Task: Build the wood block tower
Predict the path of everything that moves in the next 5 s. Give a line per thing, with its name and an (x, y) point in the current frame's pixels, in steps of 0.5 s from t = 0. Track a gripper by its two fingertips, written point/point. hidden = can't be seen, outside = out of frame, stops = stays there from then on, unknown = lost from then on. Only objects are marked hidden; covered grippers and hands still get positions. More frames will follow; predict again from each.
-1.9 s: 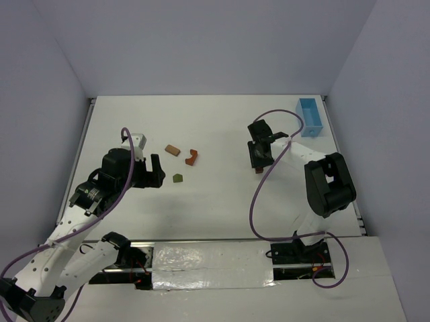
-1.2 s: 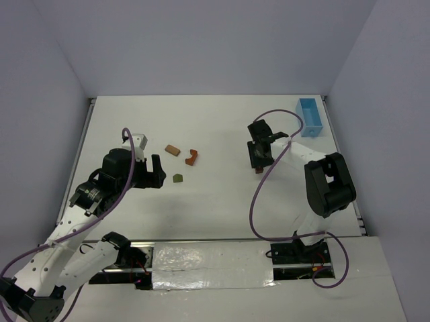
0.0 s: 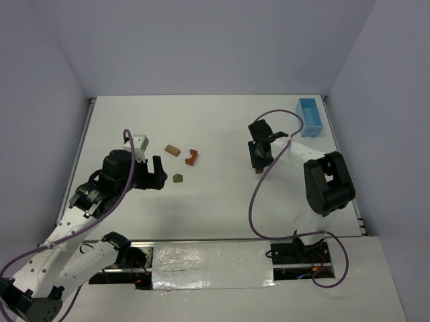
robot's left gripper: (143, 172)/(166, 175) (143, 172)/(166, 175) (141, 172)/(164, 174) (130, 171)/(155, 171) (127, 172)/(152, 171) (133, 175)/(157, 174) (118, 170)/(144, 165) (119, 171)/(145, 167) (123, 170)/(149, 167) stops
robot's right gripper: (257, 167)/(264, 166) (254, 167)/(266, 165) (245, 153)/(268, 149) (222, 156)/(244, 151) (204, 163)/(226, 161) (204, 172)/(226, 171) (200, 178)/(221, 170) (162, 158)/(178, 147) (166, 153)/(178, 144) (169, 156)/(178, 149) (170, 154)/(175, 150)

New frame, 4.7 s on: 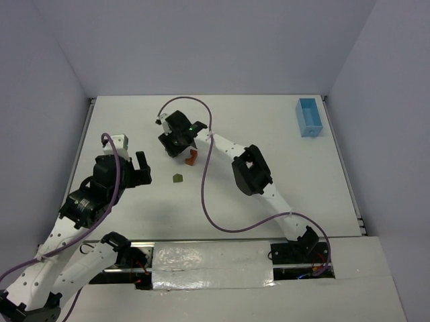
light brown rectangular block: (173, 150) (173, 150) (200, 134) hidden (262, 158) (260, 162) stops
robot's left gripper: (124, 170)/(149, 167) (124, 170)/(150, 168) (126, 170)/(151, 168) (127, 170)/(152, 169) (128, 170)/(153, 169) (129, 170)/(154, 170) stops
robot's right gripper: (169, 156)/(177, 149) (170, 156)/(175, 151) (217, 140)/(225, 138) (256, 156)/(263, 156) (258, 159)/(265, 159) (257, 161)/(264, 161) stops

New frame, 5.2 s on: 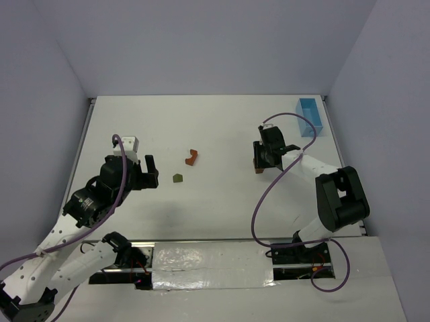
robot's left gripper: (132, 171)/(157, 171) (132, 171)/(157, 171) (132, 171)/(157, 171) (133, 171)/(157, 171) (133, 171)/(158, 171) (133, 171)/(158, 172) (134, 171)/(159, 172) (137, 173)/(162, 173) (175, 156)/(194, 157) (185, 152)/(197, 154) (183, 159)/(196, 161)
robot's right gripper: (256, 164)/(264, 163) (255, 164)/(266, 163) (254, 165)/(265, 164) (254, 165)/(264, 164) (254, 165)/(264, 164) (254, 166)/(264, 165) (250, 156)/(272, 153) (231, 159)/(254, 155) (228, 168)/(249, 163) (227, 178)/(247, 173) (226, 183)/(245, 177)

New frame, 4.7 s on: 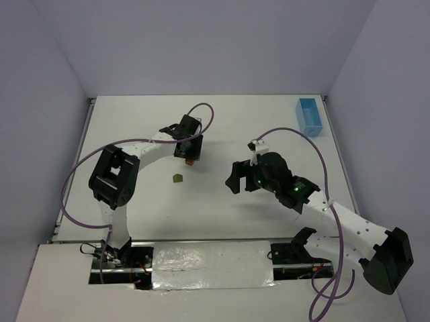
orange arch block: (191, 158) (191, 158) (202, 158) (211, 159) hidden (214, 160) (213, 159) (222, 156) (251, 153) (260, 155) (261, 157)
robot's left gripper: (184, 156)/(197, 158) (185, 160)/(194, 162) (188, 165)/(196, 166) (206, 163)/(212, 165) (211, 164)/(216, 166) (210, 166)/(215, 167) (209, 166)/(214, 168) (197, 166)/(214, 170) (151, 166)/(175, 169) (139, 174)/(164, 178) (141, 174)/(165, 178)
robot's right gripper: (227, 181)/(246, 176) (226, 183)/(244, 177) (223, 179)/(241, 177) (220, 162)/(234, 170) (213, 148)/(225, 154) (208, 156)/(221, 159) (210, 159)/(217, 160) (224, 151)/(231, 152) (250, 153)/(258, 152) (257, 153)/(265, 152) (258, 157)/(265, 156)

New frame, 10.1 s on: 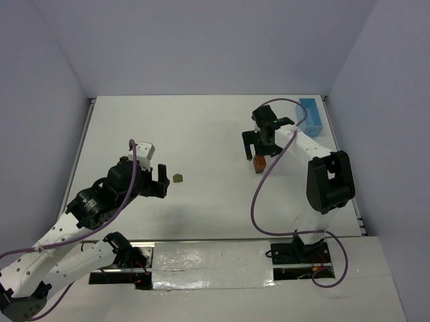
robot's left gripper: (145, 175)/(168, 181) (145, 175)/(169, 181) (155, 172)/(179, 173) (141, 168)/(165, 161) (97, 174)/(123, 164) (105, 171)/(131, 165) (105, 170)/(132, 164) stops
robot's right gripper: (251, 159)/(271, 156) (250, 148)/(273, 145) (229, 160)/(245, 156) (213, 182)/(229, 170) (179, 170)/(188, 155) (177, 179)/(179, 165) (178, 185)/(178, 171) (179, 185)/(179, 172) (178, 182)/(178, 175) (178, 180)/(179, 174) (201, 184)/(207, 181)

